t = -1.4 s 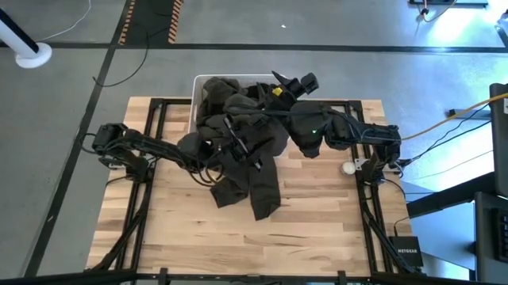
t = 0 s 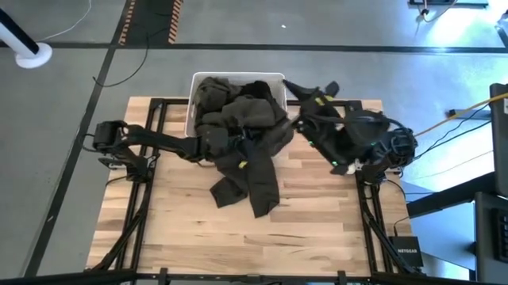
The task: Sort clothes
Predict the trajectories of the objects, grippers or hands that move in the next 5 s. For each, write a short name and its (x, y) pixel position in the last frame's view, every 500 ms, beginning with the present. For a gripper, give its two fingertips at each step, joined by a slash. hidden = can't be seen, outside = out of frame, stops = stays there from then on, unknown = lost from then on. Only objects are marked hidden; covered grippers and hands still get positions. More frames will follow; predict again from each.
dark gray garment: (242, 138) (241, 137) (241, 137) (240, 136) (240, 136) (240, 137) (240, 137) (239, 136) (237, 132) (235, 128) (233, 123)
robot's left gripper: (263, 127)/(263, 127) (244, 101)/(244, 101) (230, 90)/(232, 93) (212, 93)/(217, 103) (203, 98)/(207, 107) (206, 119)/(207, 130) stops
robot's right gripper: (266, 95)/(281, 82) (285, 91)/(303, 80) (288, 97)/(304, 85) (284, 119)/(296, 106) (282, 153)/(291, 141) (282, 179)/(288, 169) (271, 175)/(277, 166) (258, 178)/(261, 168) (245, 173)/(245, 172) (237, 130)/(238, 129) (250, 73)/(250, 73)

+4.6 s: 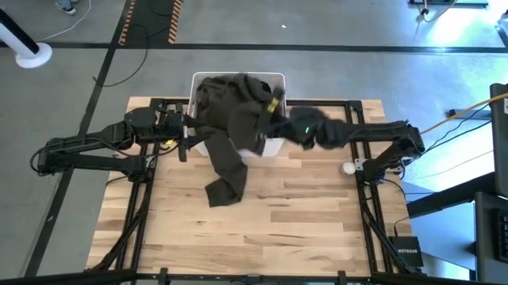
robot's right gripper: (239, 112)/(239, 111) (249, 81)/(249, 81) (251, 107)/(252, 105) (259, 114)/(265, 103) (268, 118)/(275, 108) (274, 114)/(281, 103) (263, 165)/(266, 150) (241, 193)/(242, 181) (236, 191)/(239, 181) (239, 190)/(240, 189) (228, 176)/(229, 175)

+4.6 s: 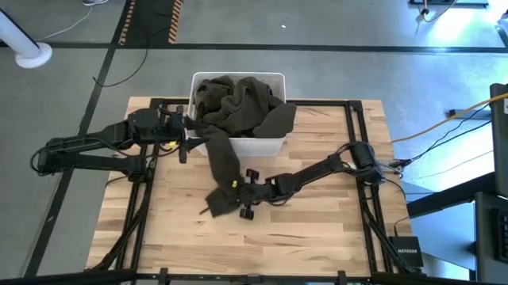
dark gray garment: (236, 127) (238, 120) (239, 113) stops
robot's left gripper: (206, 126)/(208, 137) (206, 126)/(208, 137) (206, 125)/(208, 136) (207, 125)/(208, 136) (207, 126)/(208, 137) (206, 126)/(208, 137) (202, 130)/(201, 142) (194, 145)/(194, 148) (192, 151)/(192, 152) (193, 158)/(193, 158) (194, 158)/(194, 158)
robot's right gripper: (237, 194)/(237, 193) (229, 164)/(229, 163) (241, 80)/(241, 79) (247, 99)/(247, 98) (242, 107)/(246, 101) (242, 109)/(249, 97) (270, 147)/(272, 137) (294, 157)/(294, 154) (304, 158)/(304, 157) (307, 164)/(307, 164) (314, 165)/(314, 165)

